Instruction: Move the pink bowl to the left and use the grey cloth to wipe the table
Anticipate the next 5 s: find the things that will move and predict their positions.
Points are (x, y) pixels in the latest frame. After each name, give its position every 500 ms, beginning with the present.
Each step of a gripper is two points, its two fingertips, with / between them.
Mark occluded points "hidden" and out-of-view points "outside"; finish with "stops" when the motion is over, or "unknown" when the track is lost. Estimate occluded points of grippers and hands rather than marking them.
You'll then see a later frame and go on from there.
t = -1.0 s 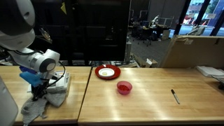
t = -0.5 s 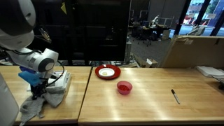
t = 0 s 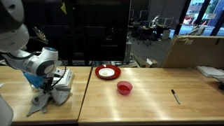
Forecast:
grey cloth: (48, 98) (55, 95) (66, 94) (76, 93) (81, 93) (83, 92) (85, 88) (87, 83) (87, 80) (83, 85) (81, 88)
gripper: (46, 93)/(45, 93) (52, 91)/(52, 91) (60, 91)/(60, 90) (73, 90)/(73, 89) (79, 89)/(79, 89) (79, 89)/(79, 89) (82, 85)/(81, 84) (83, 75)/(83, 74) (83, 69)/(83, 69) (77, 67)/(77, 66) (76, 68)/(75, 65)

